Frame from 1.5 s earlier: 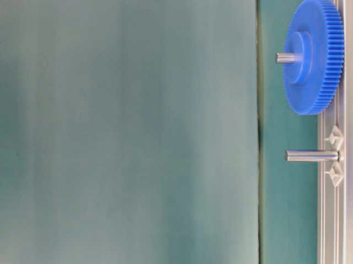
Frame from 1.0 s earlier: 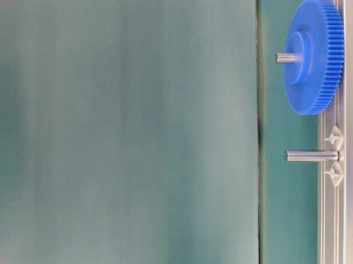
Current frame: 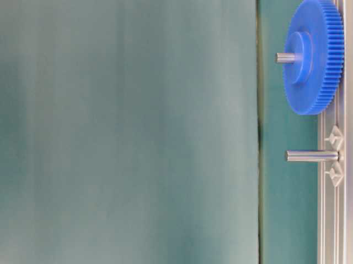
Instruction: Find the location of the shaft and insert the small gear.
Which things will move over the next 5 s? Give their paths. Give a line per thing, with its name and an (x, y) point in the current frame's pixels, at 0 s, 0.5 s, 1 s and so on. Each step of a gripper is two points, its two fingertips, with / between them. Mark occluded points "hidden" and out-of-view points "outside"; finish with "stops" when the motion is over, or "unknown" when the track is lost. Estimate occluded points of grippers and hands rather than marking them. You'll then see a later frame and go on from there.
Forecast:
robot's left gripper: outside outside outside (237, 243)/(238, 245) (272, 221)/(273, 222) (310, 198)/(312, 200) (339, 197)/(342, 198) outside outside (351, 184)/outside outside

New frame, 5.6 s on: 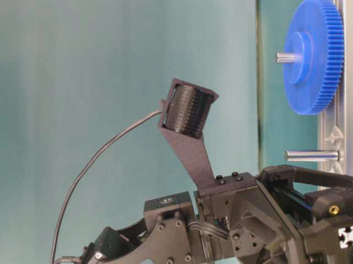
small blue gear: hidden hidden hidden hidden hidden hidden (352, 213) (319, 204) (288, 186) (249, 165) (233, 156)
robot's left gripper: outside outside outside outside outside outside (334, 206)/outside (289, 201)/(319, 228) (257, 178)/(278, 199) (215, 155)/(228, 169) (201, 148)/(211, 158)

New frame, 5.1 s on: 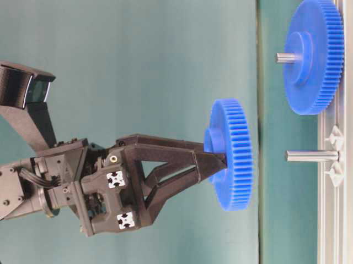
small blue gear: (231, 155) (248, 147) (265, 150) (281, 153) (286, 156) stops
robot's left gripper: (200, 147)/(210, 158) (214, 141)/(226, 150) (249, 150)/(266, 160) (252, 149)/(270, 157) (259, 149)/(278, 157) (255, 158)/(273, 165) (252, 147)/(270, 152) (253, 148)/(270, 153) (252, 149)/(269, 154) (253, 153)/(271, 159) (252, 151)/(270, 157)

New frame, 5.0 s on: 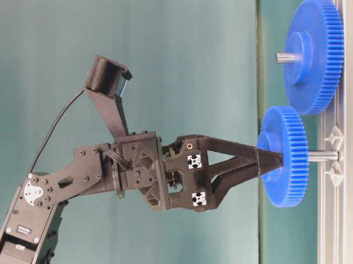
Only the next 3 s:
small blue gear: (283, 157) (294, 157) (304, 156) (311, 156) stops
robot's left gripper: (251, 151)/(269, 157) (247, 149)/(268, 155) (245, 150)/(265, 158) (241, 147)/(261, 154) (235, 146)/(254, 151) (220, 145)/(236, 150) (218, 145)/(233, 150)

